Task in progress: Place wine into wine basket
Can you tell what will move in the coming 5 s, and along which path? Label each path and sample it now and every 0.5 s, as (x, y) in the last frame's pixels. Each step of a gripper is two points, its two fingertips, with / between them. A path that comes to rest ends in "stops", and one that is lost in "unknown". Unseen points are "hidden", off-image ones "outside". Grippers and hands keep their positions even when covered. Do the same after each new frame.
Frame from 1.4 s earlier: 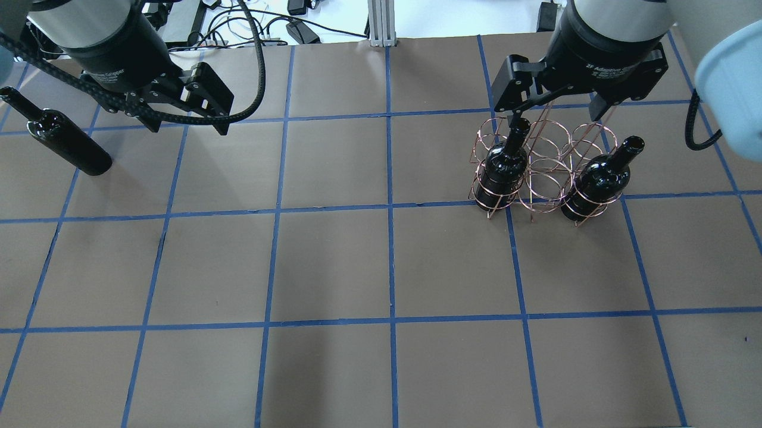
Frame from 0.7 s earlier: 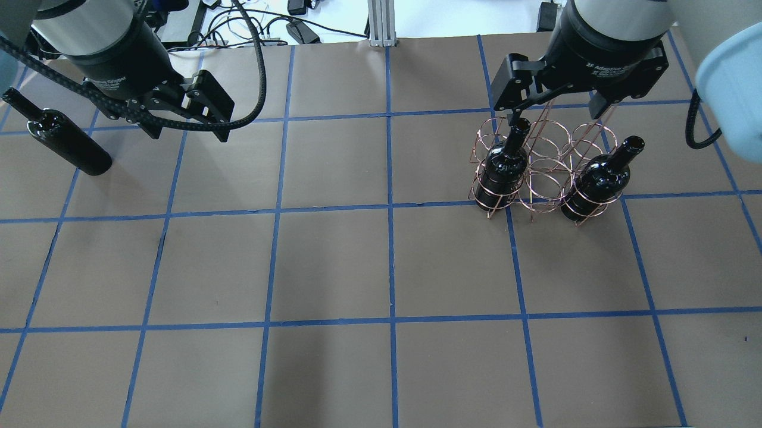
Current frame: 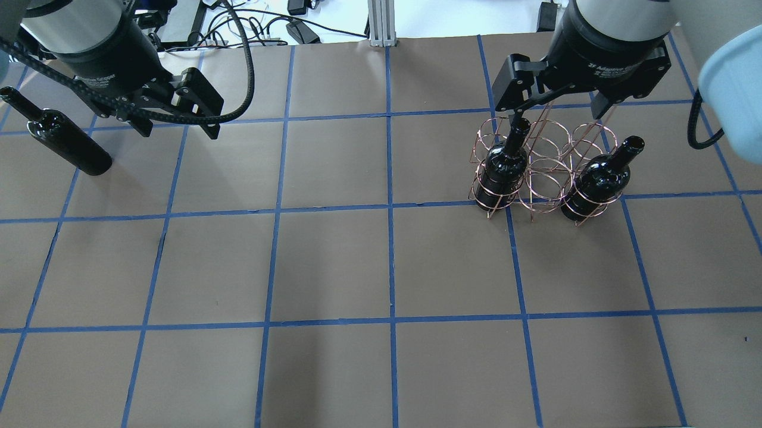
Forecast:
dark wine bottle: (61, 136) (61, 136) (61, 136) (61, 136) (61, 136) (61, 136) (61, 136) (61, 136) (61, 136) (61, 136) (81, 132)
robot's left gripper: (153, 134)/(214, 137) (130, 127)/(190, 130) (55, 106)/(112, 108) outside/(40, 91) outside/(17, 87) outside/(31, 85) (1, 83)/(45, 87) (10, 90)/(49, 93) (8, 96)/(44, 99) (7, 100)/(41, 103) (16, 103)/(32, 105)

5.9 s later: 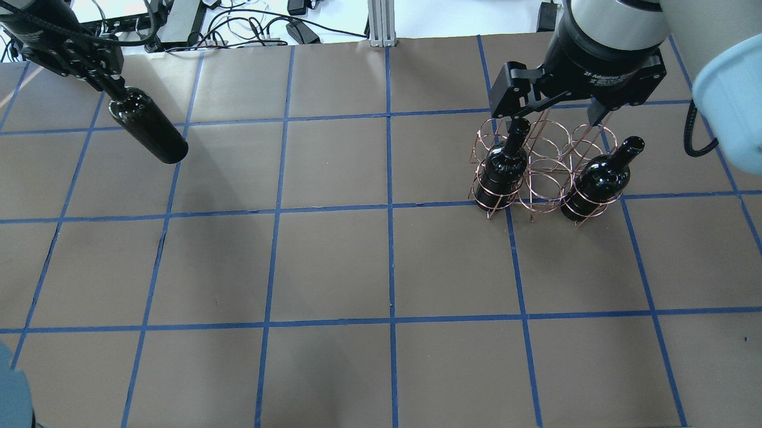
dark wine bottle: (144, 120) (221, 152) (259, 191) (270, 209) (275, 220) (280, 231) stops
robot's left gripper: (104, 86)/(123, 86) (187, 122)/(207, 120) (237, 173)/(256, 171) (246, 205)/(265, 203) (249, 211)/(268, 209) (245, 211)/(272, 208) (213, 176)/(269, 169) (140, 117)/(203, 106) (61, 106)/(124, 98) (30, 119)/(91, 110) (11, 123)/(72, 113)
robot's right gripper: (510, 128)/(585, 123) (510, 128)/(585, 123) (510, 128)/(585, 123) (510, 128)/(585, 123) (511, 132)/(586, 127) (511, 137)/(586, 132) (511, 138)/(586, 133) (487, 144)/(560, 140) (425, 152)/(495, 150) (381, 167)/(449, 166) (279, 172)/(342, 180)

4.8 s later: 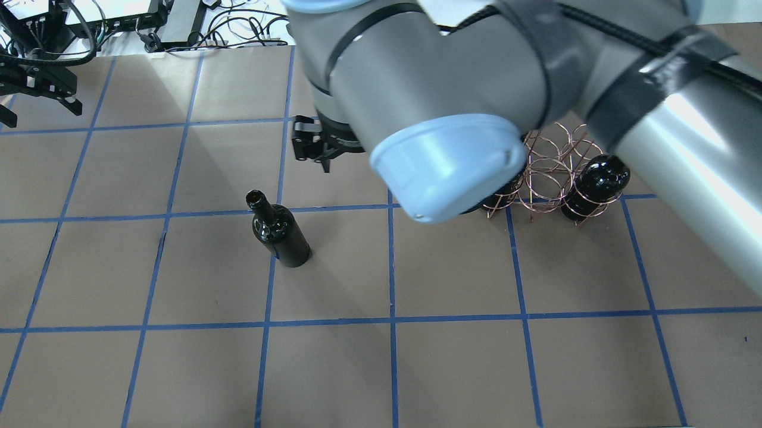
dark wine bottle: (280, 231) (280, 231) (280, 231) (280, 231) (280, 231) (280, 231) (280, 231) (279, 231) (277, 229) (312, 215) (400, 189)
robot's left gripper: (14, 120)/(76, 110) (13, 138)/(74, 127) (14, 147)/(74, 134) (14, 148)/(74, 135) (18, 152)/(77, 139) (18, 152)/(77, 139) (10, 153)/(71, 141) (13, 153)/(74, 141) (14, 154)/(75, 143) (1, 159)/(65, 149) (26, 156)/(89, 148)
robot's right gripper: (316, 168)/(382, 171) (240, 186)/(300, 198) (234, 194)/(290, 207) (241, 198)/(294, 208) (241, 193)/(293, 203) (243, 198)/(293, 207) (252, 202)/(288, 209) (251, 205)/(285, 211) (257, 209)/(275, 213) (272, 191)/(292, 193) (407, 156)/(431, 158)

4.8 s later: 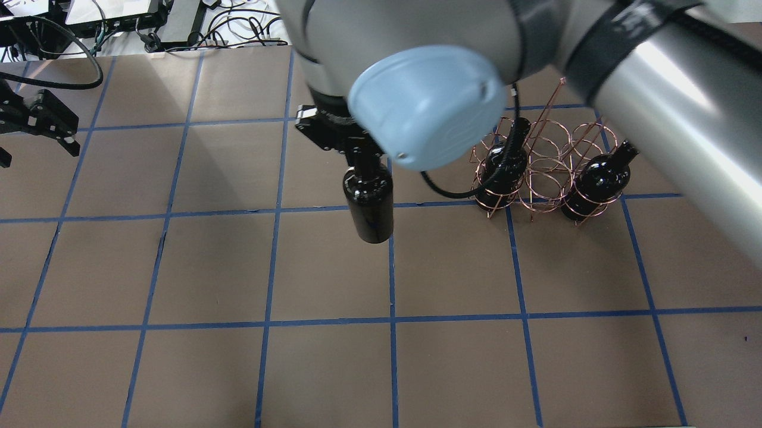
dark wine bottle: (369, 197) (462, 173) (554, 150) (588, 142) (575, 147) (568, 143) (568, 145) (565, 150) (559, 162) (555, 170) (553, 172)
robot's left gripper: (9, 161)/(74, 152) (57, 145)/(121, 142) (67, 146)/(131, 143) (101, 145)/(161, 141) (130, 154)/(190, 153) (136, 164)/(196, 163) stops
robot's right gripper: (350, 163)/(373, 165) (514, 157)/(543, 157) (599, 100)/(628, 101) (602, 100)/(628, 103) (584, 103)/(607, 105) (578, 105)/(600, 106) (578, 108)/(600, 109) (574, 114)/(594, 115) (565, 130)/(585, 131) (560, 143)/(579, 145) (559, 150)/(578, 151)

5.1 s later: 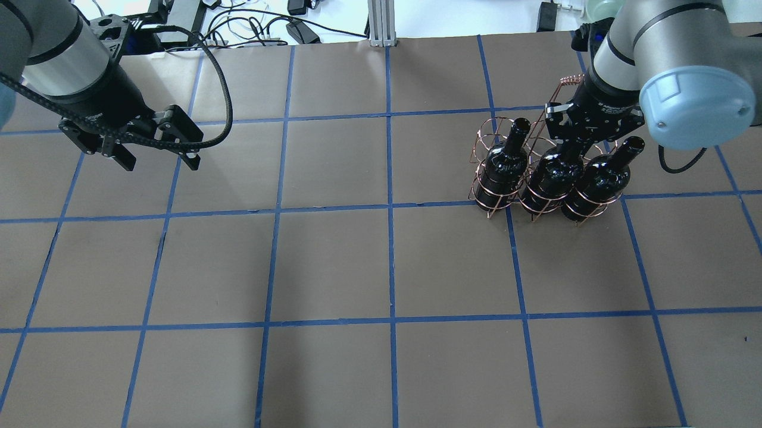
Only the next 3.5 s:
robot's right gripper: (559, 151)/(578, 152) (552, 129)/(600, 132) (532, 114)/(599, 115) (520, 129)/(591, 119) (528, 120)/(597, 111) stops

